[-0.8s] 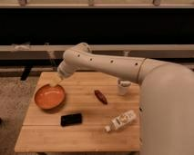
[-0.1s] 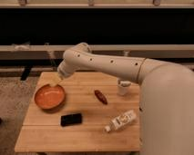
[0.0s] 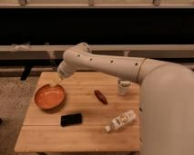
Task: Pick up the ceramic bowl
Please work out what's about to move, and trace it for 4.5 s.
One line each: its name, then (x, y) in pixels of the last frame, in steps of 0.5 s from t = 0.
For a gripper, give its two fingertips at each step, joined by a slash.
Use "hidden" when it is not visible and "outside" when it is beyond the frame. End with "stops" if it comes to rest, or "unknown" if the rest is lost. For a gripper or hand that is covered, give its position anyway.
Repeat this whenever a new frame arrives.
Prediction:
orange ceramic bowl: (50, 97) (50, 97) (50, 97) (50, 97) (50, 97) (50, 97) (49, 97) (46, 99) (48, 98) (49, 94)
robot's right gripper: (52, 86)/(66, 73) (52, 86)/(66, 73) (52, 86)/(66, 73) (52, 85)/(66, 73) (56, 90)/(68, 79) (55, 94)/(67, 84) (54, 98)/(65, 88) (57, 97)/(62, 92) (59, 92)/(60, 92) (58, 84)/(58, 83)

